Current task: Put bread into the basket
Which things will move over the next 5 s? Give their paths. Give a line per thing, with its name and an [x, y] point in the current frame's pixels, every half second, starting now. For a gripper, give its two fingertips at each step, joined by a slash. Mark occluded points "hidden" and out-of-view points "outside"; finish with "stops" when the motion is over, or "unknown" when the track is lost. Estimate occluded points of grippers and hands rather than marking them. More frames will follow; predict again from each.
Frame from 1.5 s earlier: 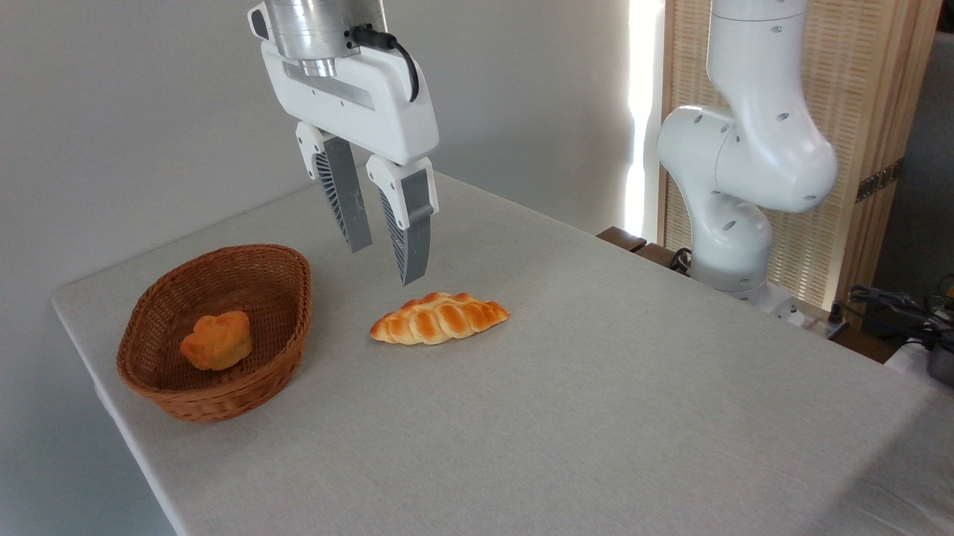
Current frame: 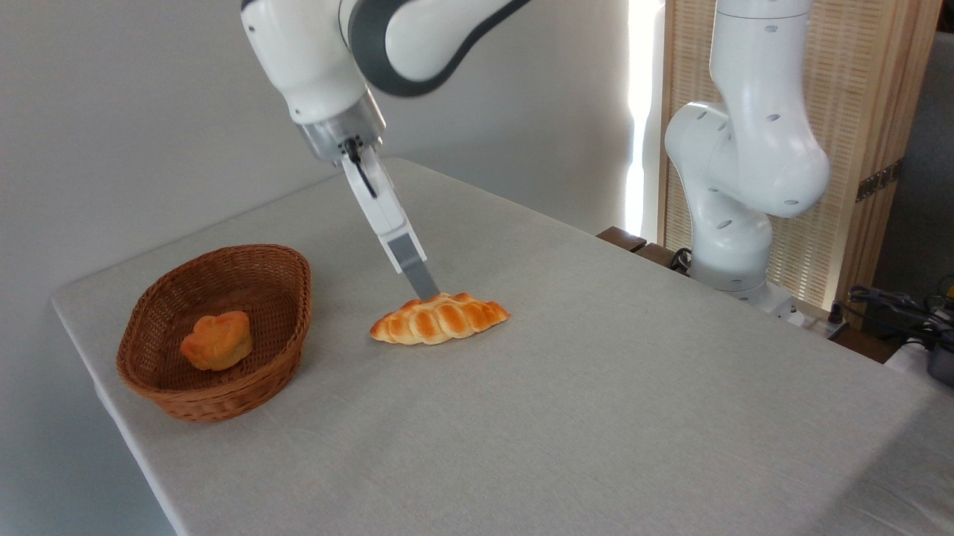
long braided bread: [438, 319] [438, 319] [438, 319] [438, 320] [405, 280] [323, 262] [230, 249] [197, 258] [204, 282] [209, 296] [209, 296]
white gripper with gray fingers: [431, 296]/[417, 280] [434, 311]/[421, 293] [438, 326]/[426, 307] [438, 329]/[428, 313] [401, 281]/[394, 269] [322, 262]/[319, 251] [232, 250]/[234, 240] [216, 242]/[212, 224] [248, 236]/[231, 205] [309, 236]/[277, 201] [375, 257]/[329, 223]

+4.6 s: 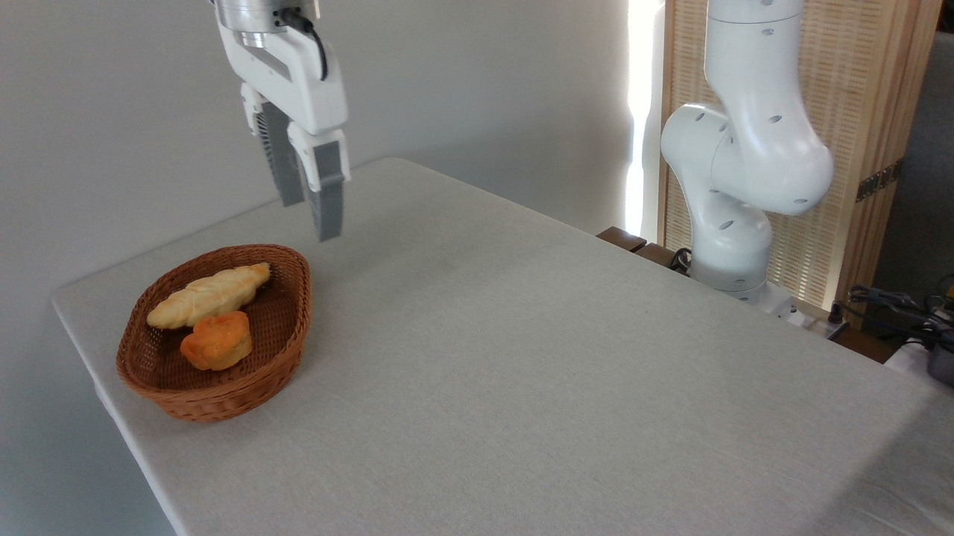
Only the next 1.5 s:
white gripper with gray fingers: [329, 238]/[294, 204] [386, 262]/[338, 228] [388, 264]/[338, 228] [395, 268]/[344, 235]

